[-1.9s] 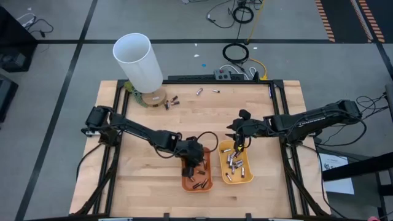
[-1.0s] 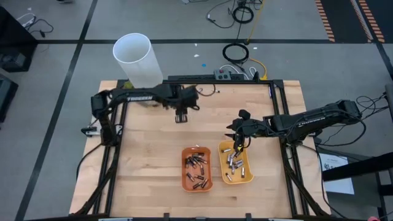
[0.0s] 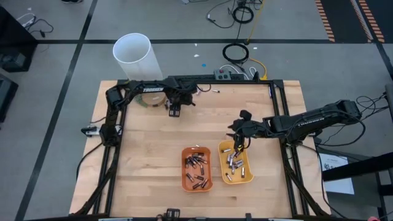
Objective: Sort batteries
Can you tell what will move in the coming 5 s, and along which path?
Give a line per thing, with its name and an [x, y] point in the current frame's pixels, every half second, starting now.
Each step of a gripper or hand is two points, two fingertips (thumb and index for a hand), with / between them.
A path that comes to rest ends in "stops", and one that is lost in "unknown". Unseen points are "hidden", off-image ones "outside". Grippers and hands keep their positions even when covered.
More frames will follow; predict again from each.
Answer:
robot's left gripper: [176, 102]/[176, 107] [176, 97]/[176, 102] [175, 101]/[175, 105] [177, 103]/[177, 105] [192, 112]/[192, 113] [201, 143]/[200, 145] [197, 161]/[196, 163] [198, 163]/[198, 165] [199, 163]/[199, 165] [201, 160]/[199, 165] [198, 137]/[196, 143]

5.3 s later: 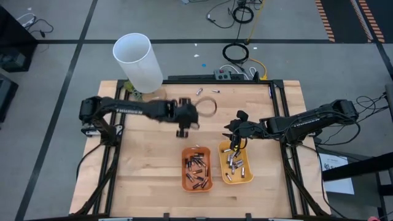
robot's left gripper: [193, 115]/[192, 122] [185, 108]/[186, 113] [185, 110]/[186, 115] [186, 113]/[186, 115] [188, 115]/[188, 117] [198, 131]/[198, 133] [199, 156]/[199, 158] [199, 162]/[198, 164] [198, 166]/[197, 168] [198, 166]/[197, 169] [198, 162]/[197, 166]

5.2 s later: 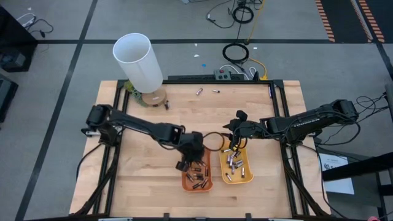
robot's left gripper: [199, 157]/[198, 160] [182, 119]/[181, 123] [168, 102]/[165, 106] [169, 104]/[164, 107] [167, 104]/[162, 108] [165, 106]/[164, 108] [169, 106]/[168, 108] [176, 108]/[174, 110] [192, 130]/[190, 132] [199, 158]/[197, 160] [200, 165]/[198, 167]

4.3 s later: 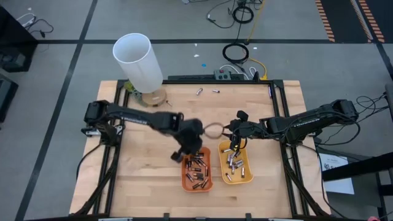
human hand: outside outside outside outside outside outside [154, 214]/[146, 206] [158, 212]/[151, 205] [160, 212]/[155, 206] [153, 218]/[146, 215] outside
robot's left gripper: [198, 152]/[197, 154] [199, 165]/[198, 167] [200, 165]/[198, 168] [202, 162]/[200, 165] [198, 139]/[196, 143] [186, 111]/[185, 114] [171, 97]/[170, 101] [170, 98]/[166, 103] [170, 101]/[167, 106] [169, 106]/[169, 106] [172, 107]/[172, 108]

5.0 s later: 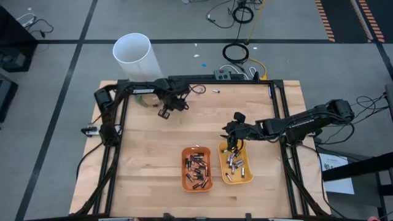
robot's left gripper: [172, 107]/[172, 108] [182, 121]/[182, 121] [193, 121]/[193, 121] [194, 88]/[196, 90] [199, 89]/[201, 90] [198, 91]/[201, 93] [199, 92]/[201, 93] [196, 94]/[198, 96] stops
robot's right gripper: [221, 135]/[222, 129] [221, 135]/[222, 129] [222, 134]/[223, 128] [227, 132]/[229, 126] stops

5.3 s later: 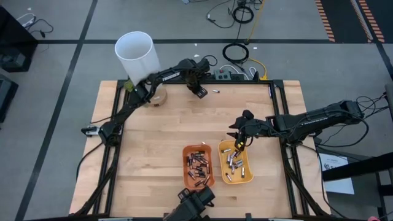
robot's left gripper: [195, 95]/[196, 95] [197, 97]/[197, 98] [200, 111]/[200, 112] [210, 144]/[209, 145] [227, 160]/[226, 162] [229, 157]/[228, 159] [230, 153]/[228, 158] [213, 128]/[211, 133] [205, 133]/[203, 137] [205, 143]/[204, 147] [207, 144]/[204, 148]
robot's right gripper: [227, 133]/[229, 128] [227, 134]/[229, 129] [228, 135]/[230, 130] [233, 140]/[234, 134] [237, 140]/[239, 134] stops

